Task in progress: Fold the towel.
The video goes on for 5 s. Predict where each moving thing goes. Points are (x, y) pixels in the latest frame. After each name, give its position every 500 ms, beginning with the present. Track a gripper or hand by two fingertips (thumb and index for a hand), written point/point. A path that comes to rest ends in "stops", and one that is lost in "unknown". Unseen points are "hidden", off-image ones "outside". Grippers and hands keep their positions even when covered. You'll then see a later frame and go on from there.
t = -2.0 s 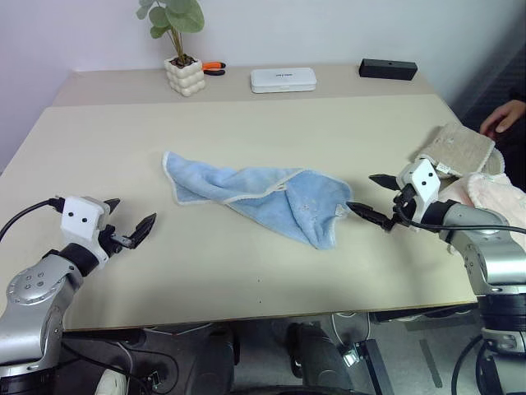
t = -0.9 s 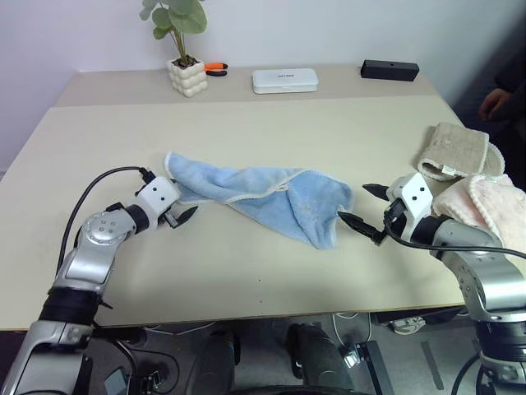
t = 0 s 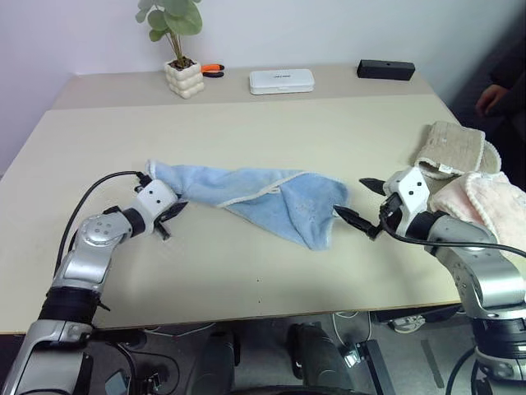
light blue towel: (258, 199) (261, 199) (258, 200) (255, 200) (252, 201) (246, 163) (235, 137) (228, 206) (235, 223) (234, 220) (233, 217)
left gripper: (182, 196)/(188, 202) (163, 197)/(183, 216) (163, 201)/(178, 214) (159, 208)/(168, 216) (154, 215)/(159, 217) (135, 155)/(140, 158) (108, 116)/(112, 120) (101, 228)/(105, 232) (111, 228)/(116, 231) (130, 209)/(135, 213) (115, 182)/(135, 191)
right gripper: (358, 180)/(333, 207) (353, 182)/(329, 208) (349, 176)/(326, 201) (345, 170)/(324, 194) (339, 167)/(322, 187) (348, 122)/(344, 127) (362, 99)/(359, 104) (345, 205)/(342, 212) (350, 205)/(347, 212) (337, 196)/(334, 202) (348, 175)/(336, 197)

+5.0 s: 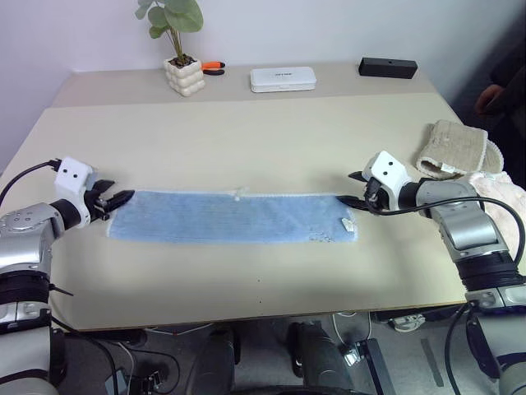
light blue towel: (233, 217) (235, 218) (230, 218) (232, 216) (277, 216) (271, 217) (255, 221) (251, 221) (253, 222) (253, 221) (236, 215)
left gripper: (115, 182)/(135, 191) (110, 179)/(131, 186) (252, 219)/(265, 243) (249, 225)/(262, 249) (249, 221)/(262, 245) (246, 220)/(260, 243) (245, 220)/(260, 242) (227, 220)/(244, 238) (177, 245)/(205, 244) (182, 223)/(186, 222) (148, 206)/(152, 204)
right gripper: (348, 175)/(336, 197) (373, 184)/(349, 202) (327, 240)/(323, 240) (335, 216)/(332, 216) (393, 201)/(390, 203) (353, 203)/(343, 219) (302, 218)/(284, 251) (293, 213)/(290, 216) (298, 158)/(280, 192) (278, 200)/(268, 242) (281, 213)/(270, 255)
human hand: (483, 113)/(476, 113) (487, 114)/(480, 114) (479, 112)/(472, 112) (483, 114)/(476, 114) (482, 112)/(475, 112) (489, 114)/(481, 113) (497, 117)/(490, 116) outside outside outside outside

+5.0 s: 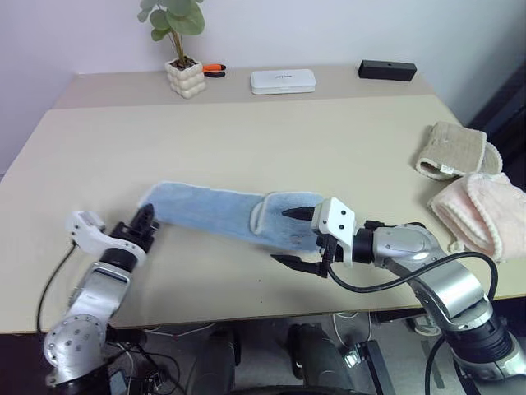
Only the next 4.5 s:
light blue towel: (236, 215) (223, 211) (249, 218) (246, 218) (246, 219) (252, 212) (266, 192) (281, 171) (369, 185) (392, 191)
left gripper: (148, 206)/(152, 204) (176, 189)/(180, 189) (258, 214)/(267, 224) (244, 209)/(255, 222) (227, 205)/(230, 208) (226, 219)/(228, 221) (221, 224)/(224, 226) (216, 229)/(219, 232) (234, 226)/(238, 228) (233, 211)/(235, 214)
right gripper: (281, 213)/(270, 255) (286, 210)/(275, 250) (296, 212)/(283, 250) (292, 205)/(283, 228) (276, 202)/(273, 208) (278, 208)/(274, 215) (291, 187)/(288, 192) (305, 166)/(302, 169) (387, 197)/(383, 201) (446, 180)/(438, 190)

